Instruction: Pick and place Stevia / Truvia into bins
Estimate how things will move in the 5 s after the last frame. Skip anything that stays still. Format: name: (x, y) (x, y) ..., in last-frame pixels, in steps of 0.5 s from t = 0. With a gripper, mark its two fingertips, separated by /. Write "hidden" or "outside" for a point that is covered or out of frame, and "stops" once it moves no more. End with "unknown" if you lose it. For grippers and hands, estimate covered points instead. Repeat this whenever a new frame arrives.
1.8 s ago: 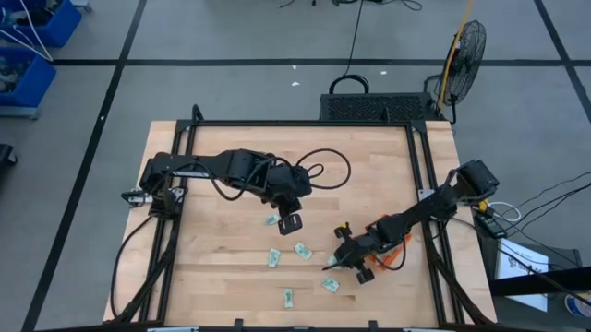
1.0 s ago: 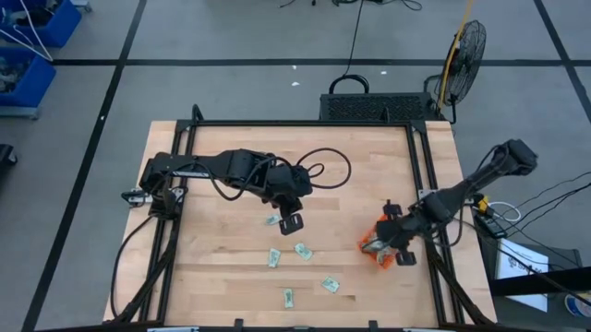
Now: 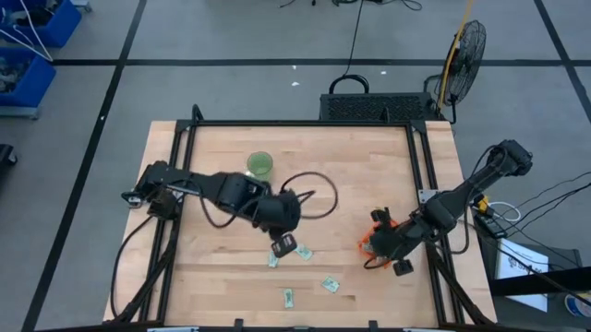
green sweetener packet: hidden hidden hidden (273, 219) (274, 222) (297, 227) (330, 233) hidden hidden (384, 241) hidden
robot's left gripper: (287, 226)/(289, 229) (236, 247)/(239, 252) (258, 230)/(264, 242) (267, 214)/(272, 224) (264, 218)/(265, 220) (287, 234)/(287, 234) (352, 239)/(352, 240) (370, 251)/(371, 253) (350, 254)/(353, 261) (270, 222)/(273, 229) (261, 191)/(266, 198)
robot's right gripper: (374, 255)/(371, 247) (339, 240)/(337, 231) (320, 226)/(318, 217) (318, 226)/(317, 218) (318, 226)/(316, 218) (341, 240)/(339, 233) (400, 234)/(400, 228) (396, 229)/(396, 222) (384, 240)/(383, 234) (333, 265)/(330, 257) (329, 287)/(323, 278)

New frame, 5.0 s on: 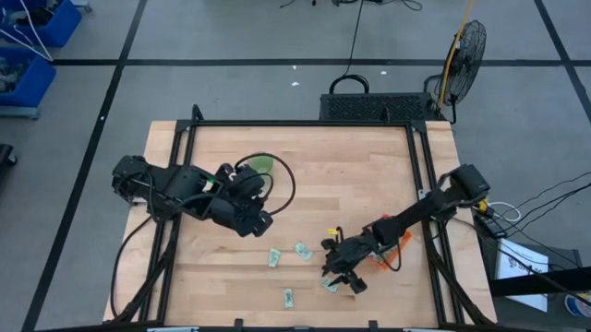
green sweetener packet: (330, 284) (329, 283) (342, 274) (369, 251) (374, 249) stops
green sweetener packet: (303, 251) (303, 251) (303, 251) (303, 251) (303, 251) (303, 251) (303, 251) (306, 249) (310, 247) (364, 240) (381, 237)
robot's left gripper: (261, 191)/(266, 198) (262, 196)/(266, 203) (261, 196)/(266, 203) (264, 189)/(269, 195) (267, 190)/(271, 196) (266, 196)/(270, 203) (264, 204)/(268, 211) (261, 207)/(265, 214) (262, 207)/(265, 214) (263, 206)/(266, 214) (269, 203)/(273, 210)
robot's right gripper: (329, 287)/(323, 278) (329, 284)/(324, 276) (334, 274)/(333, 274) (379, 233)/(378, 232) (371, 240)/(369, 232) (330, 248)/(326, 238) (303, 258)/(299, 246) (299, 251)/(297, 240) (301, 245)/(301, 244) (352, 232)/(352, 230) (392, 231)/(392, 229)

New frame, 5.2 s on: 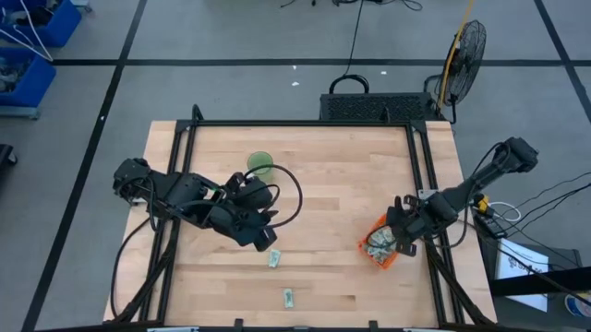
green sweetener packet: (288, 298) (288, 298) (288, 298) (288, 298) hidden hidden hidden hidden (376, 238) (386, 235) (385, 236)
robot's left gripper: (273, 204)/(277, 211) (274, 204)/(278, 211) (275, 205)/(278, 212) (278, 252)/(280, 259) (292, 293)/(295, 300) (288, 291)/(292, 297) (290, 291)/(291, 292) (306, 278)/(306, 278) (366, 237)/(366, 237) (379, 232)/(380, 232) (375, 242)/(377, 246)
robot's right gripper: (396, 232)/(396, 230) (391, 237)/(391, 234) (386, 241)/(387, 231) (349, 239)/(348, 228) (346, 235)/(346, 225) (348, 239)/(348, 229) (351, 245)/(350, 235) (358, 250)/(357, 241) (403, 278)/(404, 270) (417, 261)/(421, 253) (416, 260)/(420, 252)

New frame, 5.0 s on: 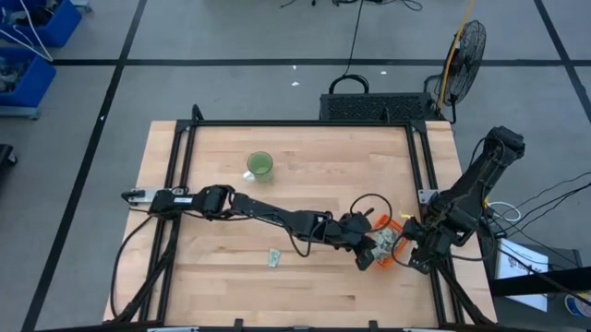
green sweetener packet: (273, 258) (273, 258) (273, 258) (273, 258) (272, 258) (265, 255) (293, 231) (329, 231) (372, 246) stops
robot's left gripper: (375, 242)/(377, 246) (346, 240)/(348, 247) (272, 207)/(276, 215) (240, 167)/(245, 174) (240, 166)/(243, 174) (240, 169)/(243, 177) (241, 169)/(242, 178) (241, 168)/(243, 178) (240, 160)/(243, 170) (233, 157)/(236, 166) (179, 138)/(180, 147)
robot's right gripper: (416, 260)/(420, 252) (404, 262)/(407, 254) (337, 252)/(334, 241) (279, 259)/(275, 248) (278, 264)/(274, 252) (282, 254)/(280, 245) (282, 242)/(282, 241) (346, 207)/(346, 207) (382, 230)/(384, 223) (395, 250)/(400, 241) (400, 230)/(400, 221)

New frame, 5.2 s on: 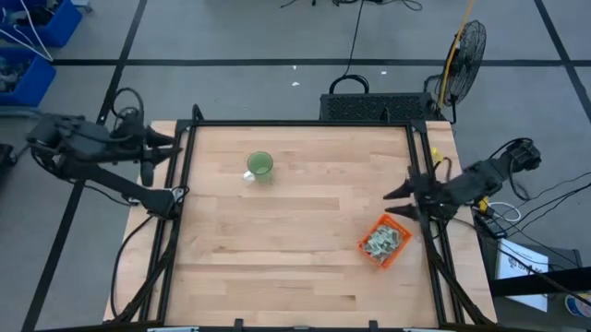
robot's left gripper: (183, 141)/(185, 149) (197, 158)/(197, 165) (196, 164)/(195, 171) (221, 182)/(220, 189) (228, 188)/(228, 194) stops
robot's right gripper: (386, 208)/(385, 197) (398, 214)/(392, 203) (394, 205)/(390, 195) (390, 209)/(385, 199) stops

